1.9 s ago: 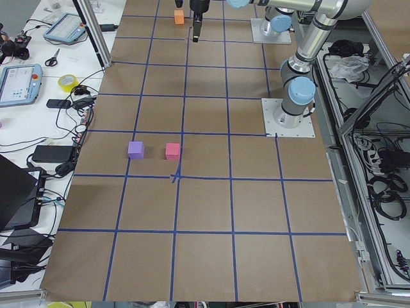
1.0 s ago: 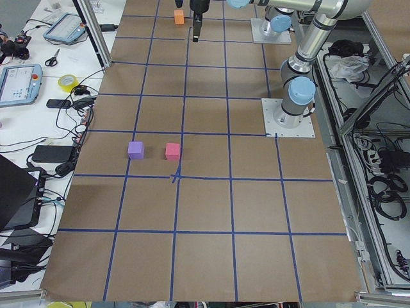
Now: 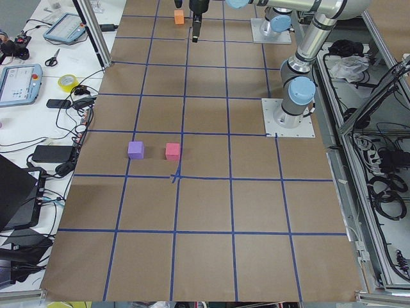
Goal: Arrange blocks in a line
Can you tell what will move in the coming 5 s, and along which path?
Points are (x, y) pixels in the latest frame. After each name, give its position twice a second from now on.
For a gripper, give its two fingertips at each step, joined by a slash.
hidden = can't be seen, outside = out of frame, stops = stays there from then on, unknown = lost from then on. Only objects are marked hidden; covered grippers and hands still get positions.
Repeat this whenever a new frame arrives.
orange block: (179, 17) (179, 17) (179, 17) (179, 17) (179, 17) (179, 17) (179, 15) (178, 13) (177, 12) (174, 24) (170, 36)
robot's right gripper: outside outside outside outside (180, 4)/outside (177, 13)/(176, 6) (178, 21)/(176, 14) (178, 22)/(177, 17) (176, 17)/(175, 13) (172, 28)/(172, 23) (166, 46)/(166, 41)

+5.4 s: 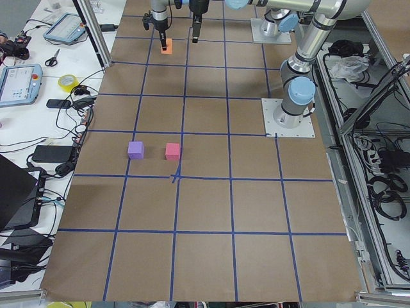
orange block: (167, 46) (168, 56) (169, 65) stops
robot's left gripper: (195, 43)/(195, 30) (195, 43)/(195, 30) (195, 43)/(195, 30) (195, 43)/(195, 30) (194, 43)/(194, 31) (192, 46)/(192, 33) (186, 55)/(186, 43) (174, 61)/(174, 49) (168, 61)/(168, 49) (167, 67)/(168, 57) (166, 67)/(166, 57)
robot's right gripper: (164, 60)/(163, 54) (166, 69)/(165, 63) (167, 71)/(167, 65) (168, 71)/(167, 65) (167, 66)/(167, 57) (167, 32)/(169, 23) (177, 5)/outside outside outside outside outside

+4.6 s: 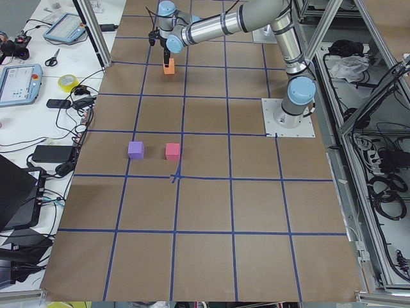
orange block: (169, 66) (169, 66) (169, 66) (169, 66) (166, 68) (163, 72) (160, 104) (157, 126) (154, 141) (154, 146) (155, 148)
robot's left gripper: (167, 67)/(168, 57) (166, 68)/(167, 58) (168, 71)/(168, 61) (169, 71)/(169, 63) (169, 70)/(169, 64) (164, 75)/(164, 69) (160, 105)/(160, 98) (151, 136)/(152, 128) (152, 149)/(152, 140) (154, 152)/(155, 143) (153, 152)/(155, 142)

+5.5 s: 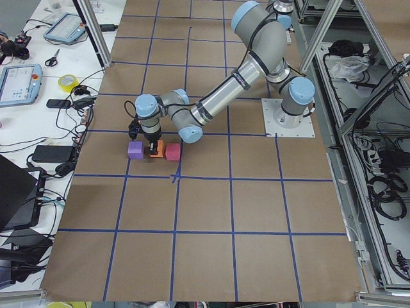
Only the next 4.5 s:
robot's left gripper: (155, 154)/(157, 144) (156, 155)/(157, 146) (156, 155)/(158, 146) (156, 156)/(158, 146) (156, 157)/(158, 147) (153, 156)/(156, 141) (159, 135)/(162, 120) (177, 103)/(177, 89) (183, 63)/(180, 50) (188, 44)/(185, 32)

